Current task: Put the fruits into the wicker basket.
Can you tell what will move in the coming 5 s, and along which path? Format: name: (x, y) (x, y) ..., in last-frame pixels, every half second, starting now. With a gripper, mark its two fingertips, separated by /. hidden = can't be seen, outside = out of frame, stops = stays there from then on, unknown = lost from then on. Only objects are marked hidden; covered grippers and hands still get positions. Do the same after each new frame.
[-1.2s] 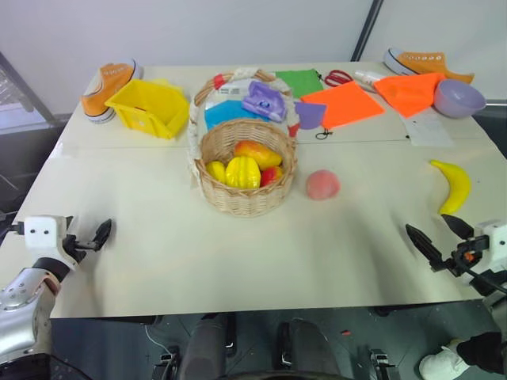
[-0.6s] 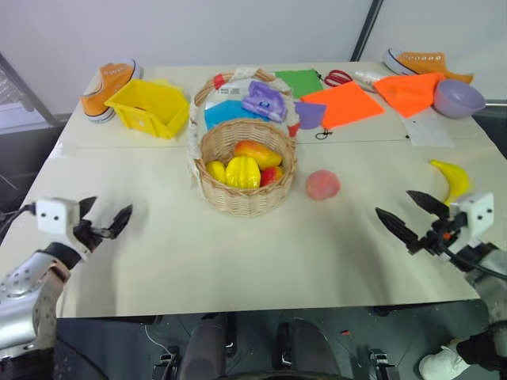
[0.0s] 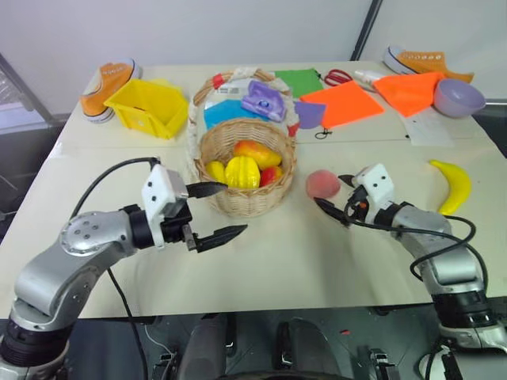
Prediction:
pink peach: (322, 184) (323, 183) (281, 160) (259, 150) (267, 154) (267, 154) (267, 154) (266, 154) (262, 153) (259, 152) (274, 147)
yellow banana: (455, 184) (455, 184) (455, 184) (454, 184) (449, 183) (437, 178) (383, 156) (262, 146) (233, 160) (232, 161) (247, 153)
wicker basket with handle: (246, 157) (246, 157) (246, 157) (246, 157) (246, 157) (246, 157) (246, 157) (246, 157) (244, 156) (240, 155) (256, 148)
left gripper: (228, 186)/(248, 226) (218, 191)/(238, 227) (202, 182)/(224, 215) (239, 179)/(259, 218) (280, 183)/(297, 227) (277, 181)/(295, 224) (246, 172)/(266, 211) (184, 170)/(205, 202) (196, 167)/(217, 201) (224, 163)/(245, 198) (228, 161)/(250, 196)
right gripper: (313, 197)/(337, 177) (314, 195)/(336, 174) (271, 174)/(294, 148) (335, 171)/(363, 154) (436, 187)/(461, 178) (444, 193)/(453, 181) (397, 171)/(407, 167) (284, 155)/(296, 142) (252, 158)/(273, 133) (285, 134)/(308, 117) (302, 121)/(313, 114)

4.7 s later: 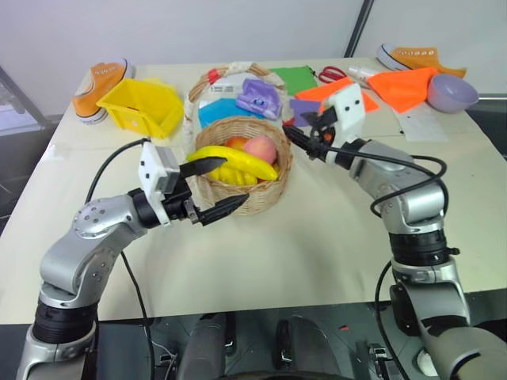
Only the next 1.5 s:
pink peach: (259, 152) (284, 143) (431, 147) (447, 161)
yellow banana: (234, 160) (255, 148) (400, 136) (418, 150)
wicker basket with handle: (241, 154) (265, 145) (414, 141) (428, 151)
right gripper: (282, 125)/(300, 114) (314, 118)/(322, 114) (474, 138)/(479, 132) (465, 163)/(497, 153)

